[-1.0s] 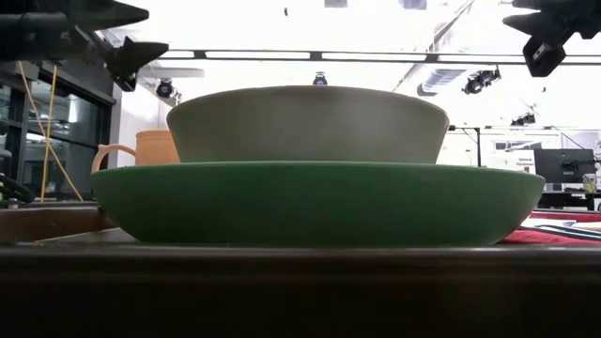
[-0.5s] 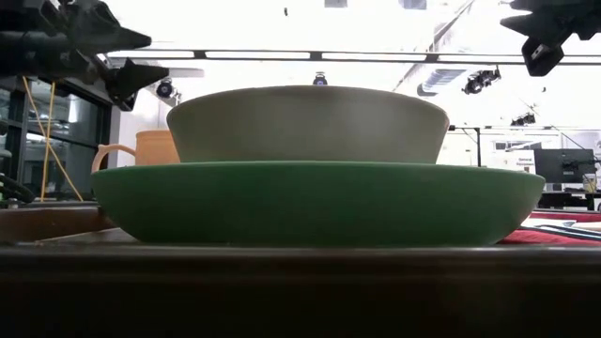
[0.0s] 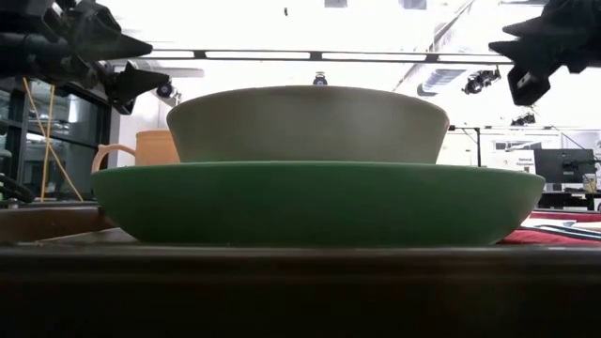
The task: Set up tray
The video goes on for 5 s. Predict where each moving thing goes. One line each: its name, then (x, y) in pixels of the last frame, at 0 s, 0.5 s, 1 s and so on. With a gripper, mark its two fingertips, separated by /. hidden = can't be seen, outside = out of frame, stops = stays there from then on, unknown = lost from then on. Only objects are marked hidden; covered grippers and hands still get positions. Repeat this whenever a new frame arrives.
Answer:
robot's left gripper: (169, 81)/(151, 51) (167, 85)/(148, 55) (165, 92)/(147, 62) (168, 97)/(149, 71) (164, 108)/(141, 87) (170, 104)/(154, 84) (171, 111)/(159, 92) stops
robot's right gripper: (504, 26)/(496, 36) (496, 38)/(488, 49) (484, 56)/(477, 65) (485, 50)/(477, 59) stops

